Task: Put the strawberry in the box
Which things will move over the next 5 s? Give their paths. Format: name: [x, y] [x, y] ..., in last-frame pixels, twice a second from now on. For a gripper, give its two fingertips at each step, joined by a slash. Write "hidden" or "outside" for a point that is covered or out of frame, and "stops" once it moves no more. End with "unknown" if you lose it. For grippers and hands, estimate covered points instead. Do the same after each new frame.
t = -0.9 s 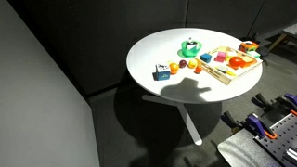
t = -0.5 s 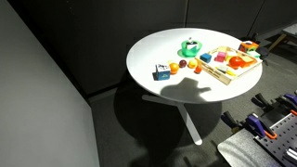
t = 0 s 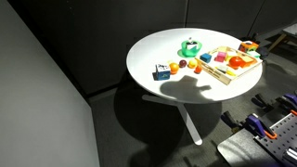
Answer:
gripper: outside [259, 11]/[235, 16] [234, 22]/[215, 26] [219, 29]/[203, 32] [218, 33]/[204, 37] [218, 32]/[204, 37] [217, 38]/[204, 43] [213, 48]/[200, 53] [210, 55]/[198, 60] [208, 60]/[197, 65] [204, 63]/[193, 68]

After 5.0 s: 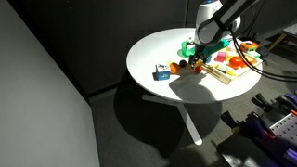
red strawberry: [198, 70] [198, 70] [199, 69] [203, 62] [209, 56] [213, 61] [207, 64] stops
gripper: [204, 63]/[193, 68] [203, 65]/[192, 70] [201, 67]/[196, 70] [205, 60]/[200, 63] [212, 54]/[206, 56] [222, 50]/[214, 53] [228, 44]/[215, 49] [233, 42]/[219, 48] [233, 38]/[220, 44] [236, 34]/[223, 41] [242, 34]/[229, 40]

